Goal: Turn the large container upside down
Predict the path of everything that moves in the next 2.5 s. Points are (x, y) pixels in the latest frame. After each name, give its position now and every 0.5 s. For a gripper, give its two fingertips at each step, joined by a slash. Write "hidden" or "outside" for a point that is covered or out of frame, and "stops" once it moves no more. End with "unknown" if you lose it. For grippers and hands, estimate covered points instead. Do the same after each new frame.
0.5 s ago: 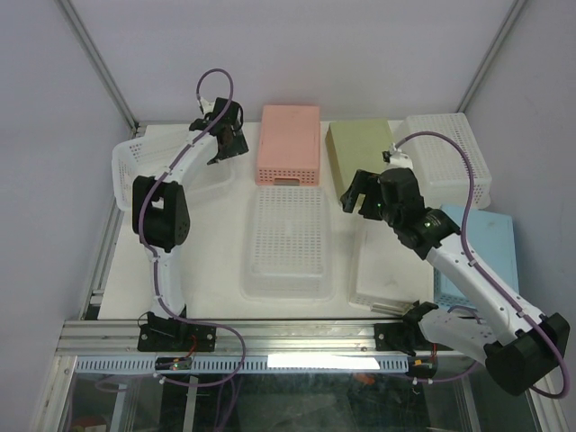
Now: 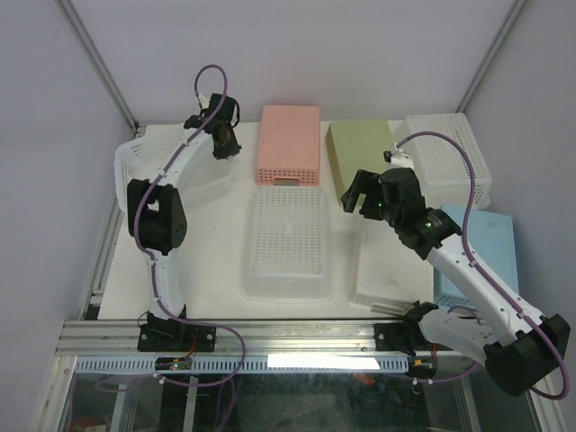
large white perforated basket: (173, 170) (207, 144) (227, 129) (192, 163) (185, 181) (190, 192)
robot's left gripper: (229, 156)/(233, 154) (215, 89)/(218, 86) (185, 118)/(185, 116) (150, 169)/(151, 167) (147, 203)/(146, 198) (141, 229)/(136, 199)
robot's right gripper: (344, 197)/(370, 201) (343, 197)/(370, 202) (345, 198)/(372, 203) (339, 201)/(364, 205) (330, 203)/(354, 208) (330, 202)/(354, 207)

